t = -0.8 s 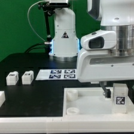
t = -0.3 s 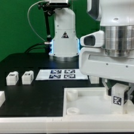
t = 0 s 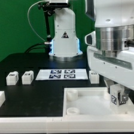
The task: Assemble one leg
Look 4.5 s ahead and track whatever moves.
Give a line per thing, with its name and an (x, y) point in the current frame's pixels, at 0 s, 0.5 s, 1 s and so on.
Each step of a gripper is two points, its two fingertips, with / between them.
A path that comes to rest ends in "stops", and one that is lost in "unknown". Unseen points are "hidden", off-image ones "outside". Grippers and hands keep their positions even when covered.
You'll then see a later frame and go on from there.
robot gripper: (111, 94)/(124, 101) (118, 93)/(119, 102) (115, 92)/(125, 102) (113, 92)/(131, 102) (107, 94)/(133, 100) (107, 97)/(129, 99) (111, 96)/(124, 102) (116, 95)/(121, 104) (118, 96)/(117, 105) (120, 81)/(123, 90)

